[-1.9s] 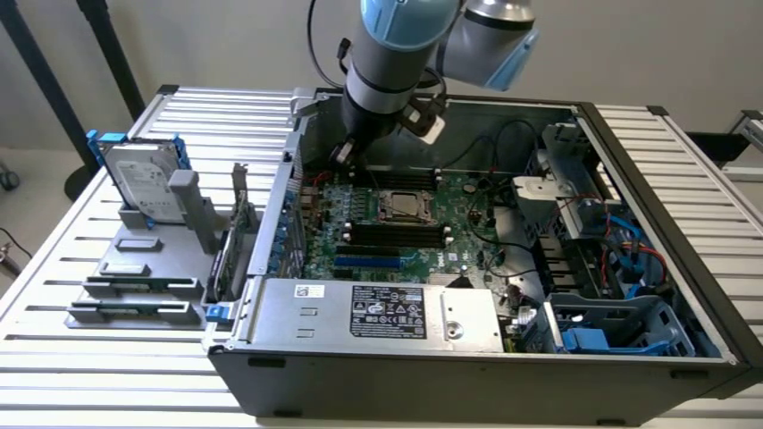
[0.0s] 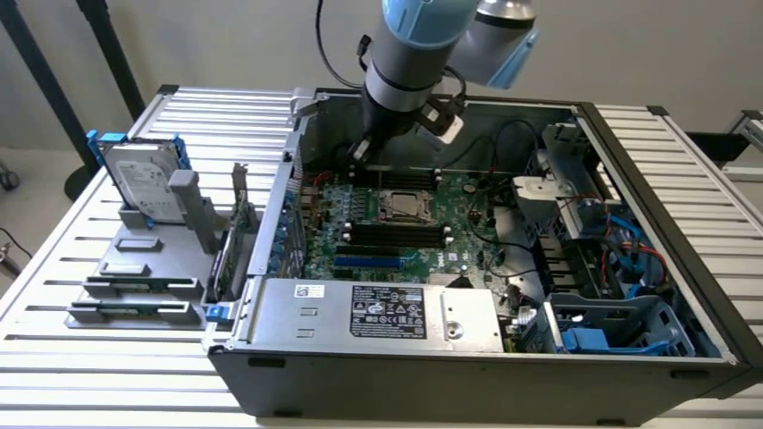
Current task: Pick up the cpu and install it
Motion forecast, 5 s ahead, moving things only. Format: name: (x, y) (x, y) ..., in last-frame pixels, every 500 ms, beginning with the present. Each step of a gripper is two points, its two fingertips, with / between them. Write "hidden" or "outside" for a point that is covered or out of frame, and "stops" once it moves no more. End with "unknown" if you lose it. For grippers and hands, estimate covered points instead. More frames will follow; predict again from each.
thin metal CPU socket lever: (380, 172) (390, 173) (396, 176) stops
gripper: (372, 160)/(372, 159) (380, 159)/(380, 159) (385, 160)/(385, 160) (387, 163)/(387, 163) (386, 167)/(386, 167) (385, 170)/(385, 170) (386, 173)/(386, 172) (386, 176)/(386, 175) (384, 179)/(384, 179) (383, 183)/(383, 183) (383, 186)/(383, 186)

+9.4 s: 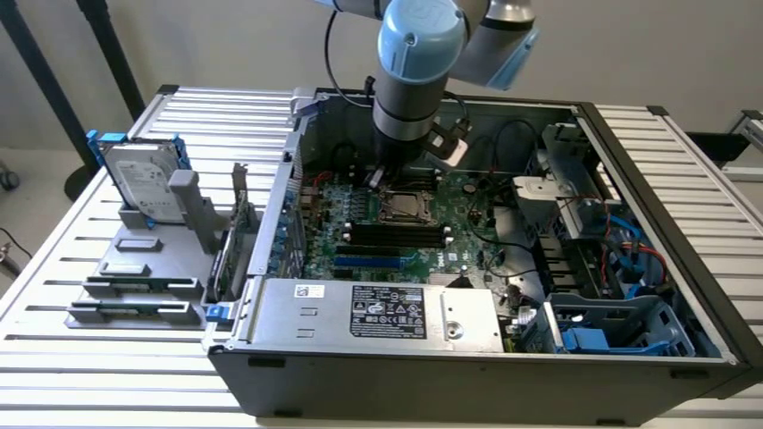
gripper: (389, 187)/(389, 187) (391, 188)/(391, 187) (393, 188)/(393, 188) (395, 188)/(395, 188) (397, 189)/(397, 188) (399, 189)/(399, 189) (400, 189)/(400, 189) (402, 189)/(402, 189) stops

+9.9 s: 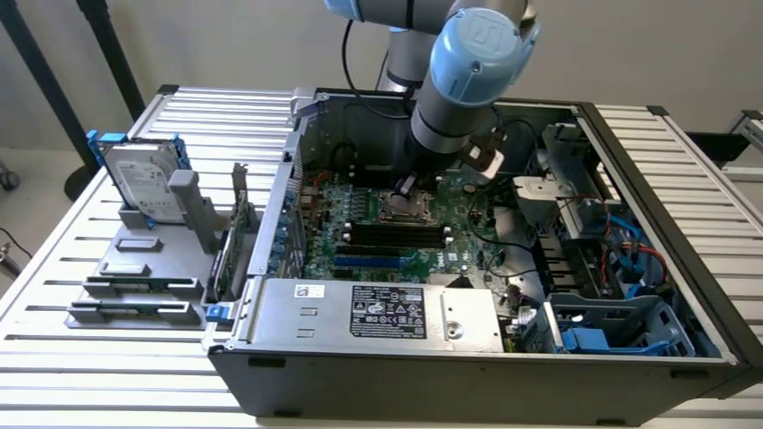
gripper: (413, 188)/(413, 187) (414, 186)/(414, 186) (412, 189)/(412, 189) (408, 193)/(408, 192) (405, 196)/(405, 196) (404, 197)/(404, 196) (398, 197)/(399, 196) (393, 197)/(393, 197) (391, 197)/(391, 197) (391, 198)/(391, 198) (390, 204)/(391, 204)

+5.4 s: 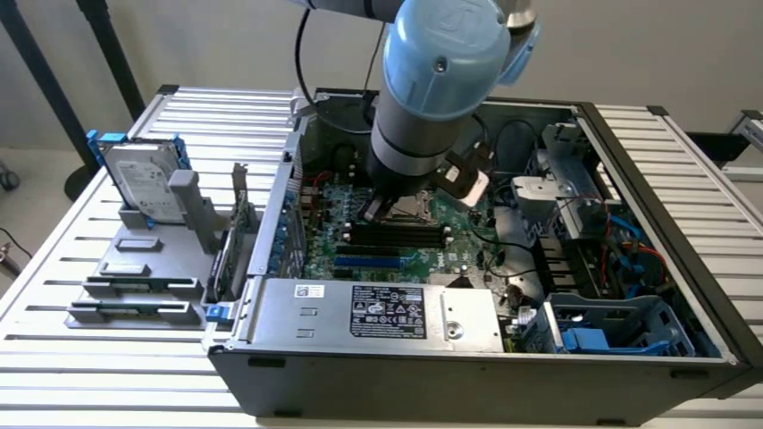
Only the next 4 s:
gripper: (386, 208)/(386, 207) (383, 209)/(383, 208) (381, 207)/(382, 207) (380, 210)/(381, 210) (377, 214)/(377, 214) stops

